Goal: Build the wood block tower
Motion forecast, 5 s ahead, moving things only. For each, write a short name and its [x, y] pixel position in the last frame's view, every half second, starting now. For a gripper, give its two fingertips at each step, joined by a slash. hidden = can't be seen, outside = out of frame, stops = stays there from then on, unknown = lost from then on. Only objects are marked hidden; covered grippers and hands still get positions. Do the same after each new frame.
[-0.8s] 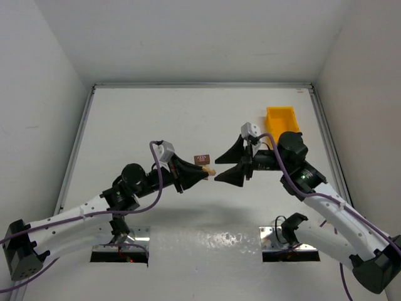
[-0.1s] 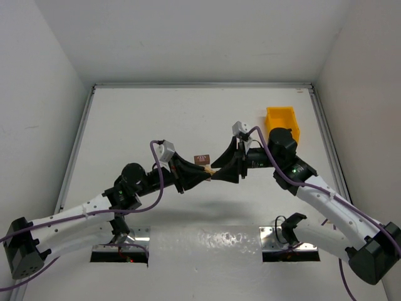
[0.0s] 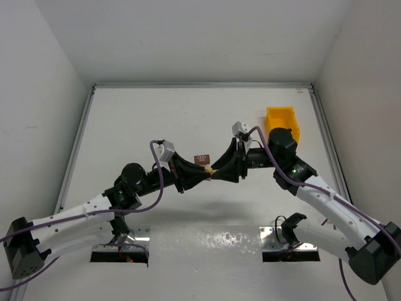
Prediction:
small tan wooden figure block: [210, 171] [209, 170] [207, 167] [205, 164] hidden hidden hidden hidden hidden hidden hidden
robot's left gripper: [208, 170]/[209, 171] [207, 169]/[208, 170] [197, 157]/[202, 164] [171, 145]/[180, 147] [156, 149]/[166, 148] [155, 150]/[163, 149] [159, 150]/[160, 150] [158, 150]/[162, 150] stops
robot's right gripper: [210, 175]/[210, 168] [210, 173]/[210, 171] [209, 170]/[210, 168] [207, 165]/[207, 163] [208, 158]/[210, 157] [208, 154]/[209, 152] [205, 153]/[207, 151] [204, 155]/[206, 153] stops

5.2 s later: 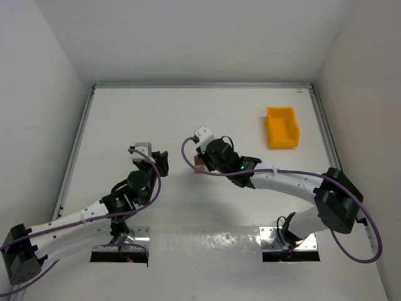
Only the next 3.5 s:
robot's right gripper: [203, 156]/[205, 155] [204, 156]/[205, 155] [203, 156]/[205, 155] [203, 158]/[207, 155] [199, 160]/[211, 151] [210, 152]/[231, 142] [248, 153]/[272, 153] [253, 161]/[277, 163]

